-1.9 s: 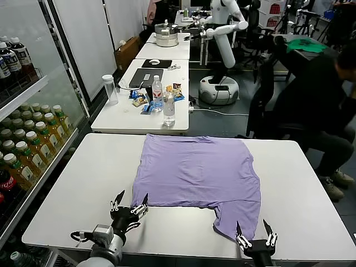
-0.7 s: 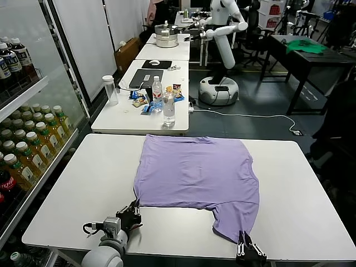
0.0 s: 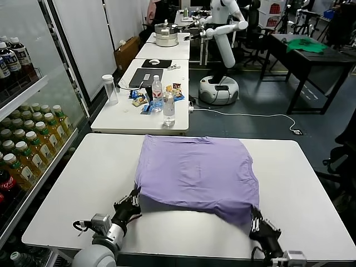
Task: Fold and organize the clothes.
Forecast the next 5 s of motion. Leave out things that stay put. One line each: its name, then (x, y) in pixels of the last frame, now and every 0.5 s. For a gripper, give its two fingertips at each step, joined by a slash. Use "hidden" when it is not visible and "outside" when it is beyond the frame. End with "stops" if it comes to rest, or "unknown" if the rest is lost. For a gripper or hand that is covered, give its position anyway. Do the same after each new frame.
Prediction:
purple t-shirt: (199, 175) (197, 170) (196, 163) (196, 163) (196, 163) (196, 163) (198, 167) (199, 179) (200, 193) (200, 196) (200, 196)
robot's left gripper: (139, 184)/(140, 184) (141, 170)/(143, 170) (143, 168)/(145, 168) (134, 172)/(146, 172) (131, 173)/(148, 173) (137, 175)/(143, 175) (139, 179)/(140, 179) (132, 197)/(133, 197) (122, 205)/(131, 206) (118, 185)/(139, 187) (127, 165)/(147, 166)
robot's right gripper: (255, 194)/(253, 194) (255, 168)/(253, 168) (246, 158)/(243, 158) (261, 164)/(246, 166) (263, 182)/(246, 183) (252, 187)/(247, 187) (253, 194)/(252, 194) (263, 213)/(261, 213) (275, 211)/(262, 212) (270, 178)/(248, 181) (255, 158)/(236, 160)

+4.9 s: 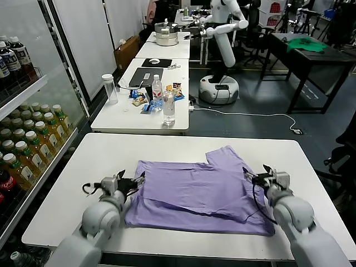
purple t-shirt: (200, 196) (200, 196) (200, 195) (200, 193) (200, 192) (202, 192) (202, 197) (201, 201) (201, 202) (201, 202) (191, 200)
robot's left gripper: (126, 168)/(145, 169) (130, 160)/(149, 162) (135, 163)/(150, 165) (143, 165)/(147, 165) (144, 160)/(145, 160) (144, 165)/(146, 166) (142, 176)/(143, 176) (139, 178)/(144, 179) (130, 179)/(148, 181) (126, 189)/(147, 190) (134, 195)/(143, 194)
robot's right gripper: (258, 161)/(239, 163) (245, 152)/(227, 154) (238, 154)/(224, 157) (234, 157)/(229, 158) (235, 151)/(234, 151) (246, 151)/(245, 152) (251, 168)/(250, 169) (254, 177)/(247, 178) (263, 177)/(244, 181) (267, 178)/(246, 183) (269, 176)/(248, 180)

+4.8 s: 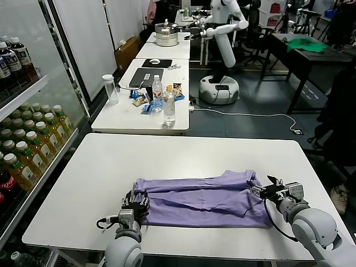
purple t-shirt: (201, 202) (177, 197) (153, 193) (163, 191) (171, 191) (174, 192) (174, 192) (173, 192) (170, 191) (146, 187) (115, 176)
robot's left gripper: (131, 194)/(145, 193) (132, 192)/(134, 192) (91, 174)/(92, 174) (118, 161)/(119, 160) (168, 165)/(170, 164) (194, 171)/(203, 171) (158, 174)/(178, 175) (136, 186)/(154, 187) (140, 191)/(146, 190) (124, 178)/(126, 178) (89, 148)/(90, 148)
robot's right gripper: (268, 177)/(247, 182) (269, 174)/(248, 179) (269, 171)/(248, 176) (273, 171)/(252, 176) (273, 170)/(252, 176) (273, 170)/(252, 175) (271, 170)/(250, 176) (271, 170)/(250, 175) (275, 168)/(253, 173) stops

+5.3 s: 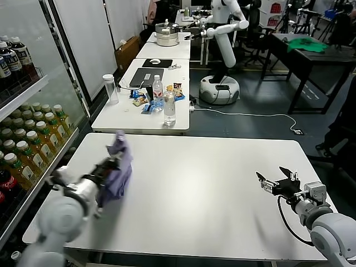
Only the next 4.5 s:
purple t-shirt: (116, 169) (142, 177) (168, 184) (178, 187) (178, 187) (179, 186) (192, 178) (208, 169) stops
robot's left gripper: (124, 150)/(125, 150) (186, 168)/(187, 168) (197, 172)/(210, 172) (137, 170)/(158, 170) (106, 172)/(129, 170) (99, 173)/(122, 172) (102, 174)/(125, 173) (107, 172)/(130, 172) (113, 172)/(136, 172) (113, 172)/(137, 173)
robot's right gripper: (280, 169)/(257, 174) (284, 166)/(260, 172) (278, 164)/(255, 169) (247, 175)/(226, 177) (217, 183)/(198, 184) (208, 176)/(198, 176) (216, 163)/(215, 163) (236, 147)/(228, 148) (264, 148)/(243, 151) (276, 167)/(252, 170)

